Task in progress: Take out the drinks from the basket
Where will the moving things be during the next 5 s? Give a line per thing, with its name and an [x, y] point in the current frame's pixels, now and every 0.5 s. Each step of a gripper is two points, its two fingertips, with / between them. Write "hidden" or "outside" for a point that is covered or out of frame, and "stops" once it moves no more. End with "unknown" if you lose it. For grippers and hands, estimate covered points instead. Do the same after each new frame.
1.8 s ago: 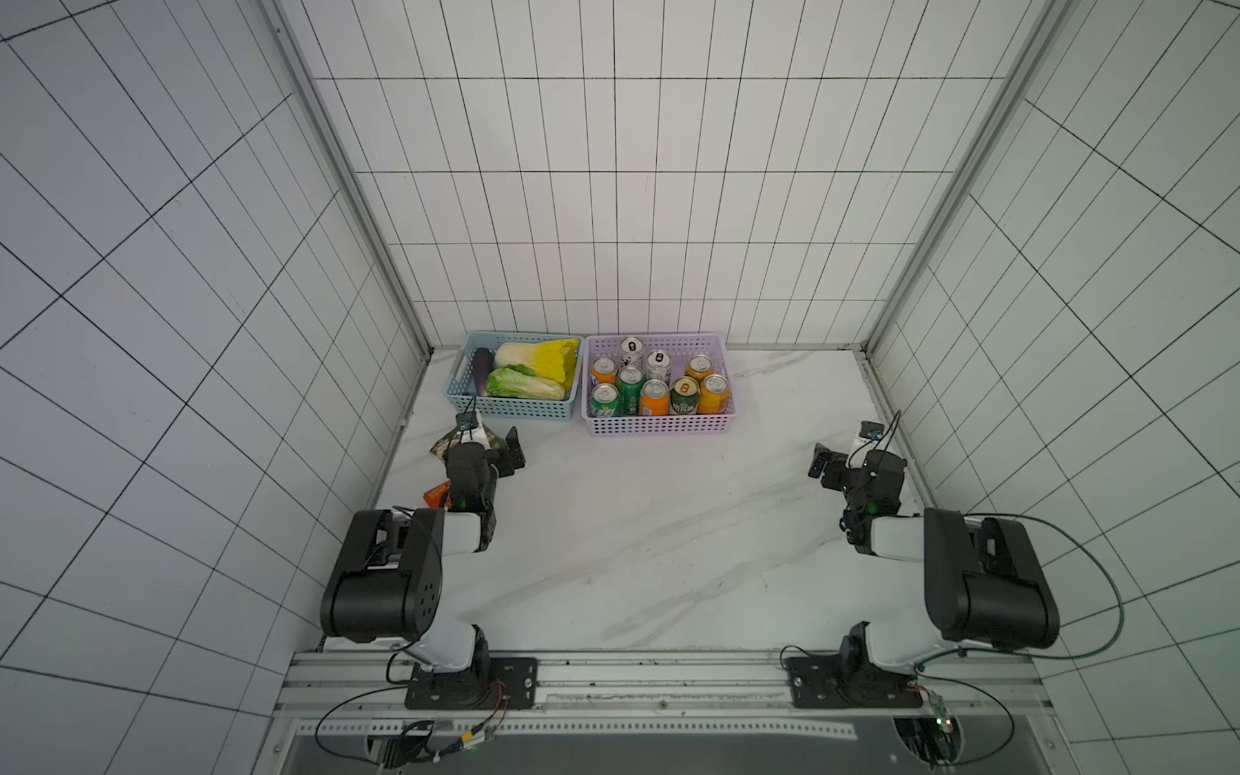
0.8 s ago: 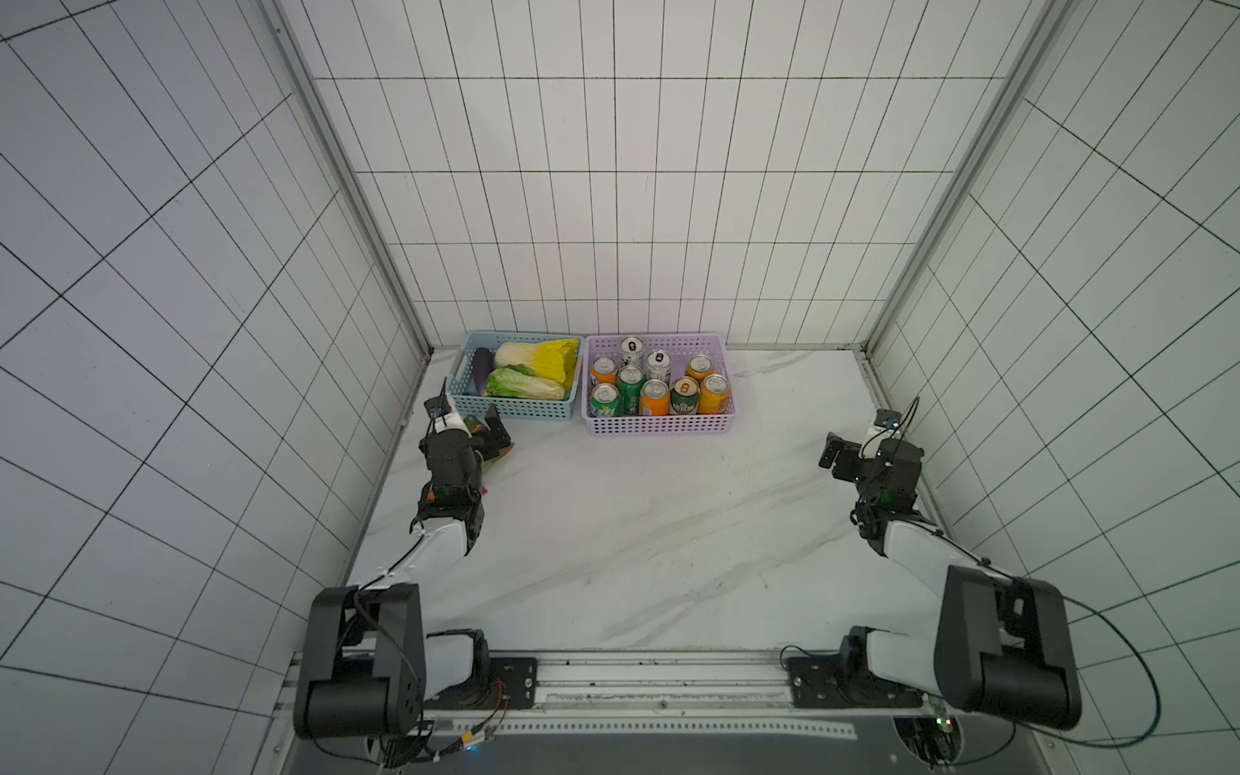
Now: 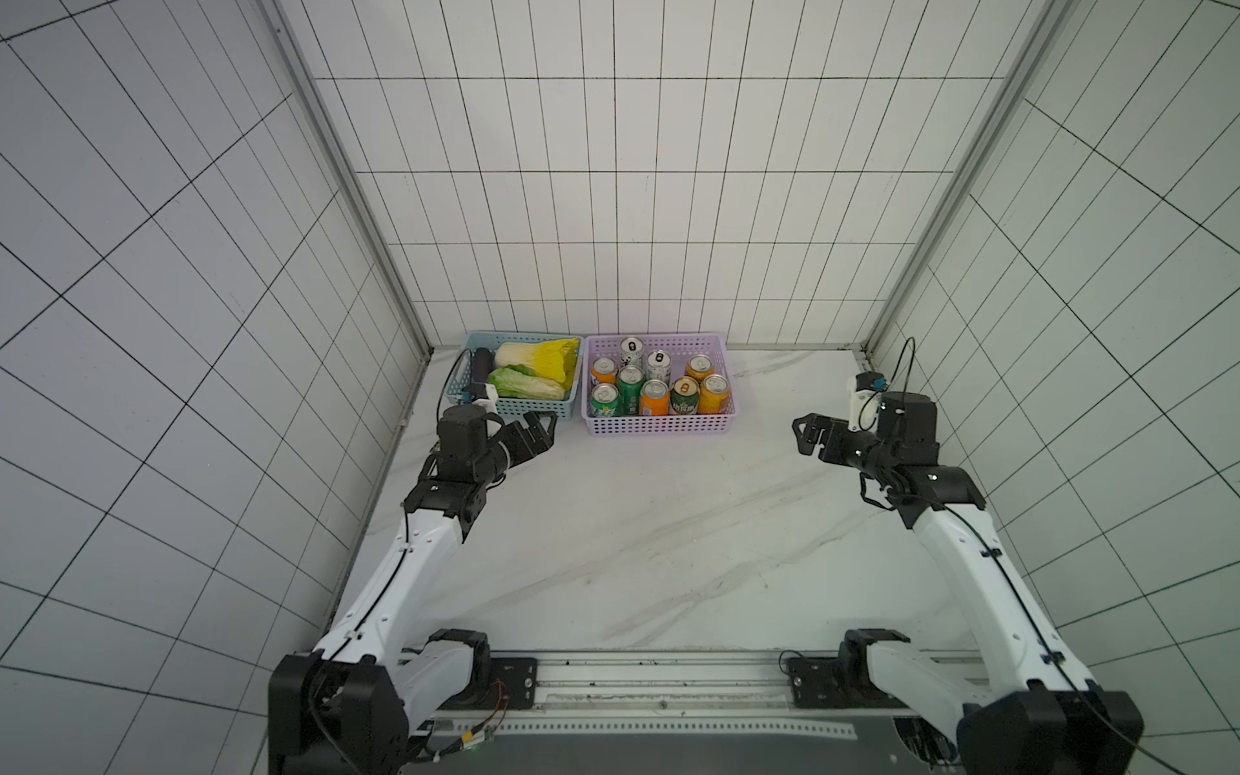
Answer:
purple plastic basket: [657, 384] [657, 384] [657, 384] [657, 384] [657, 384] [657, 385] [659, 389] [662, 402] [665, 424] [669, 445] [670, 448]
light green soda can: [604, 403] [604, 403] [604, 403] [604, 403] [604, 403] [603, 402] [603, 401] [603, 410] [603, 434] [603, 456] [604, 460]
tall silver can: [632, 358] [632, 358] [632, 358] [632, 358] [632, 358] [634, 358] [639, 361] [643, 369] [644, 391] [645, 413] [646, 416]
tall silver can: [657, 372] [657, 372] [657, 372] [657, 372] [657, 372] [657, 373] [659, 378] [662, 389] [665, 412] [669, 433] [670, 436]
orange soda can: [604, 376] [604, 376] [604, 376] [604, 376] [604, 376] [606, 375] [609, 374] [612, 380] [612, 403] [613, 425] [613, 428]
dark green soda can: [630, 389] [630, 389] [630, 389] [630, 389] [630, 389] [628, 389] [629, 392] [631, 401] [633, 424] [634, 446] [635, 449]
orange soda can: [655, 399] [655, 399] [655, 399] [655, 399] [655, 399] [654, 402] [653, 407] [653, 418] [655, 442] [657, 464] [659, 468]
yellow-orange soda can: [713, 395] [713, 395] hidden hidden hidden hidden [713, 415] [713, 429] [718, 456] [723, 479] [727, 482]
robot's left gripper: [514, 435]/[551, 417] [521, 457]/[560, 441] [521, 462]/[560, 447] [522, 464]/[560, 448] [522, 465]/[560, 449] [521, 465]/[559, 449] [520, 466]/[559, 450] [519, 462]/[557, 446] [524, 462]/[558, 447] [550, 469]/[574, 457] [568, 472]/[585, 465]
robot's right gripper: [794, 423]/[841, 432] [702, 419]/[737, 403] [669, 422]/[685, 404] [664, 426]/[673, 410] [662, 430]/[667, 416] [662, 426]/[663, 420] [659, 432]/[661, 426] [657, 445]/[658, 440] [658, 475]/[659, 470] [668, 506]/[670, 500] [671, 510]/[674, 501]

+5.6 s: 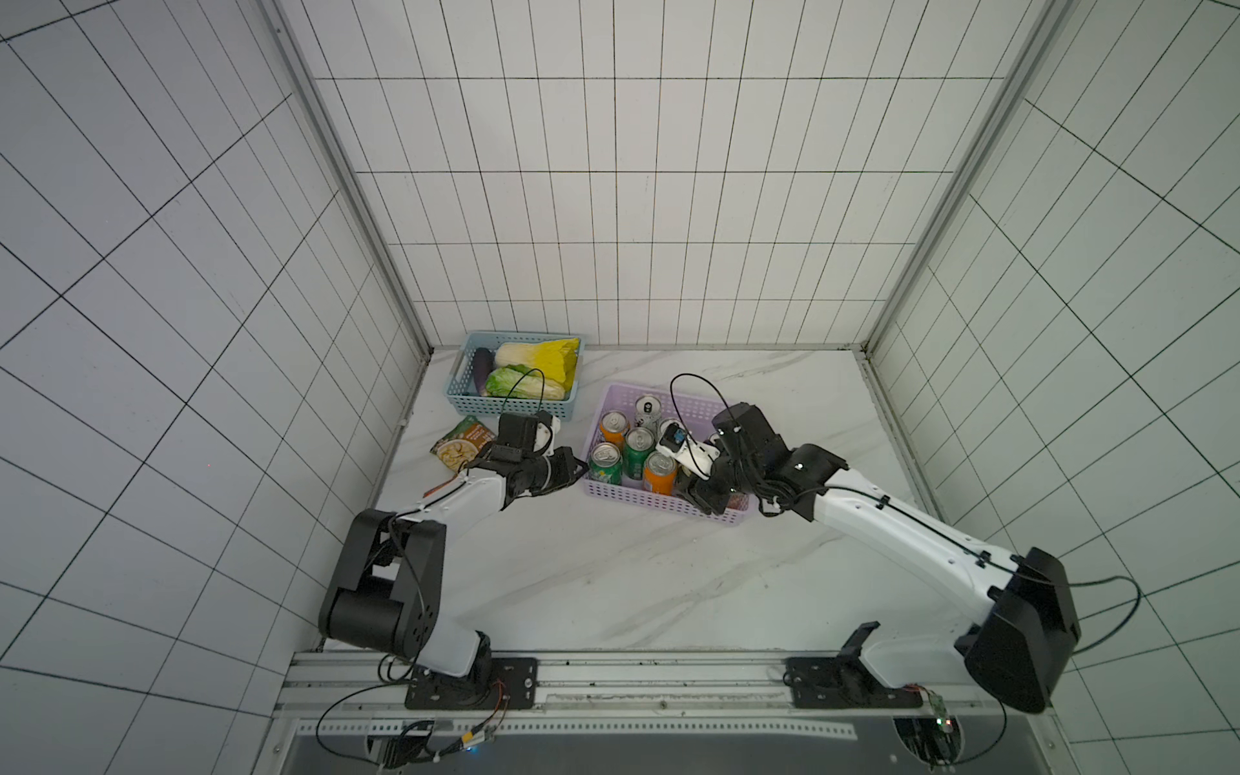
light green soda can: [606, 465] [614, 477] [614, 477] [614, 477] [614, 477] [614, 477] [614, 476] [614, 473] hidden hidden [556, 517]
robot's left gripper: [584, 471]/[586, 470] [594, 486]/[597, 485] [576, 488]/[596, 482] [591, 457]/[631, 463] [595, 466]/[633, 477] [602, 469]/[635, 480] [605, 471]/[633, 481] [602, 460]/[631, 469] [578, 447]/[611, 455] [533, 481]/[567, 485] [535, 506]/[567, 510]
robot's right gripper: [672, 492]/[686, 465] [738, 448]/[771, 434] [760, 442]/[806, 436] [783, 433]/[831, 434] [789, 446]/[835, 451] stops

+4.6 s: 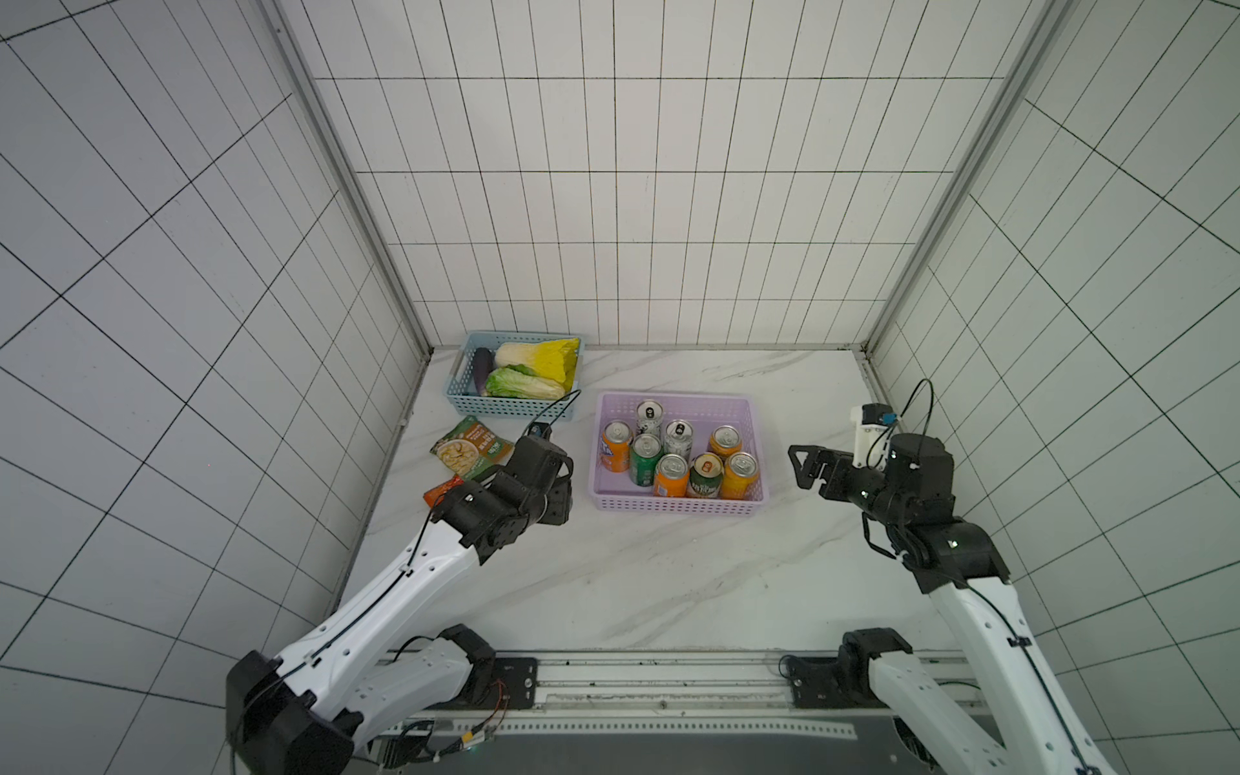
robot's left gripper: [530, 488]/[564, 492] [537, 508]/[570, 512] [542, 511]/[573, 515] [541, 512]/[575, 515] [537, 508]/[582, 512] [540, 480]/[590, 484] [567, 427]/[617, 437] [603, 408]/[646, 418] [619, 408]/[657, 418] [632, 412]/[665, 422] [642, 411]/[665, 419]

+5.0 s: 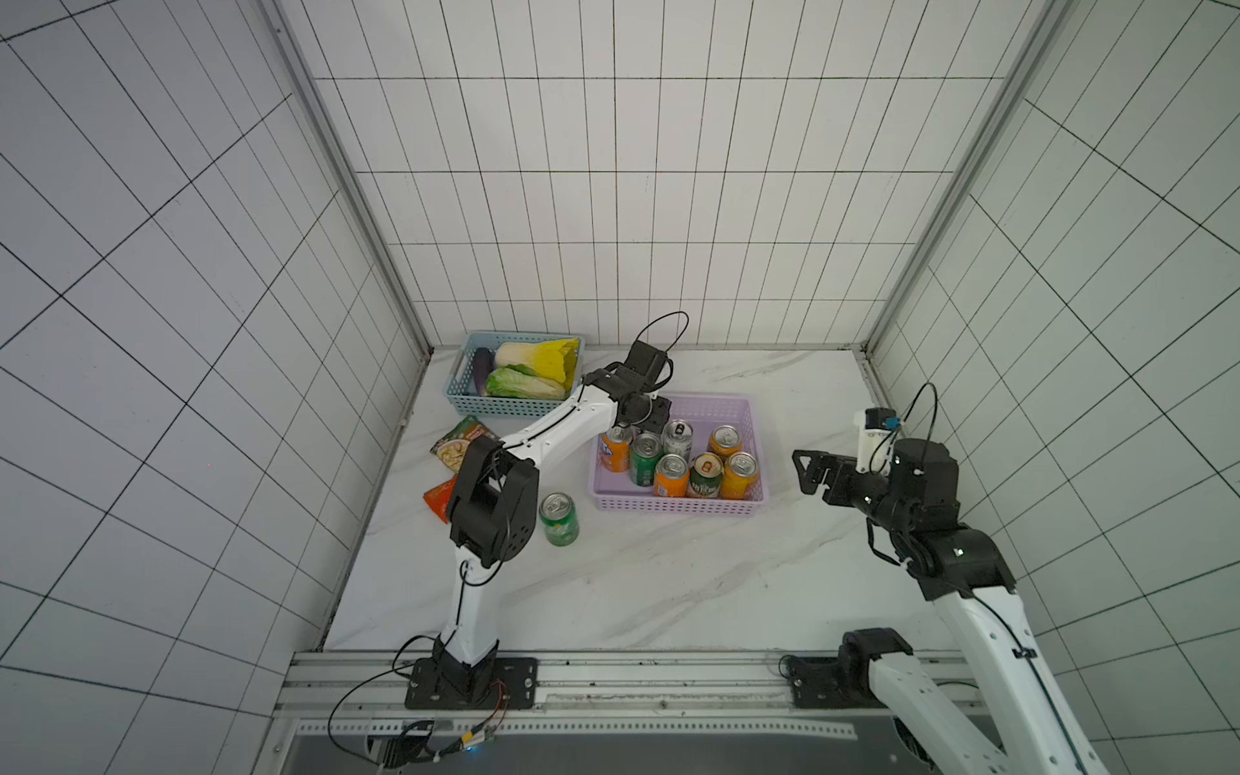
tall silver can: [649, 422] [649, 422] [643, 411] [630, 418] [616, 458] [604, 494] [603, 512] [608, 517] stops
robot's left gripper: [642, 411]/[665, 419] [639, 411]/[662, 419] [632, 385]/[658, 393] [617, 384]/[645, 392] [596, 420]/[625, 428] [588, 465]/[616, 474] [590, 483]/[617, 492] [597, 485]/[623, 494] [601, 489]/[626, 499] [600, 484]/[633, 495] [595, 472]/[640, 486]

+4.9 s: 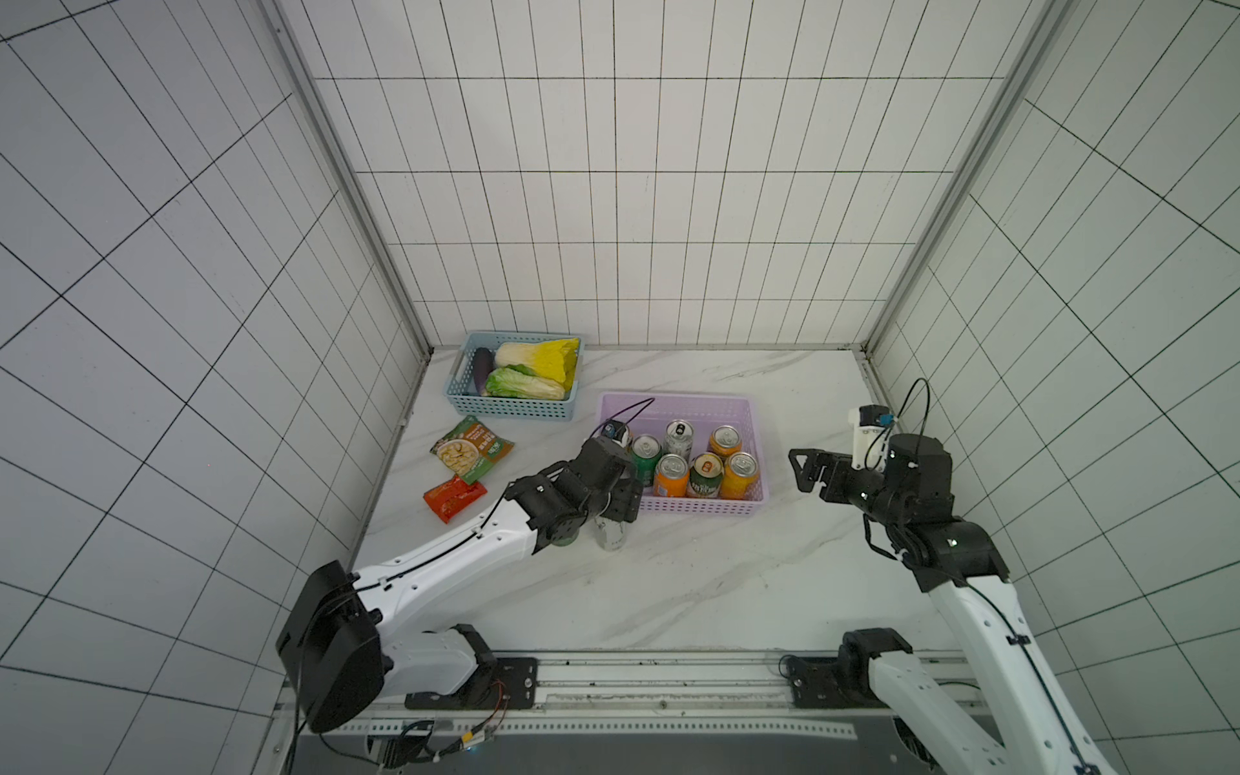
robot's left gripper: [595, 476]/[638, 489] [615, 438]/[664, 456] [646, 419]/[692, 439] [659, 415]/[701, 434] [665, 421]/[698, 436] [667, 424]/[695, 437] [670, 428]/[693, 439] [670, 414]/[695, 426] [674, 401]/[701, 416] [670, 429]/[697, 448] [660, 465]/[686, 485]

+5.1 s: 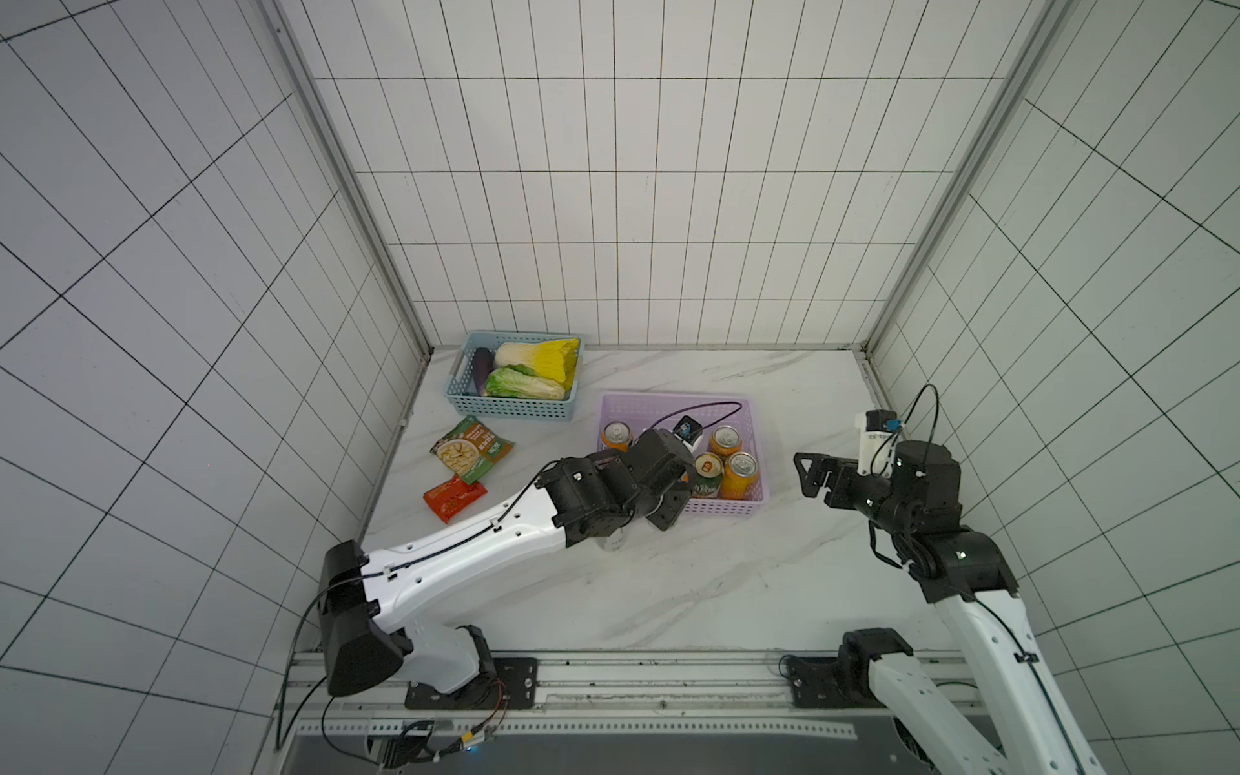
robot's left gripper: [659, 471]/[685, 491] [663, 478]/[688, 497] [663, 489]/[688, 507] [665, 490]/[690, 507] [662, 492]/[686, 507] [660, 485]/[694, 505] [657, 468]/[699, 492] [619, 438]/[665, 456] [537, 403]/[587, 405] [512, 430]/[561, 428] [500, 430]/[549, 425]
robot's right gripper: [795, 456]/[844, 463] [795, 456]/[844, 463] [795, 456]/[844, 463] [795, 456]/[844, 463] [795, 456]/[844, 463] [794, 456]/[843, 463] [794, 456]/[843, 463] [794, 457]/[842, 463] [792, 457]/[840, 464] [787, 457]/[836, 465] [750, 435]/[799, 436]

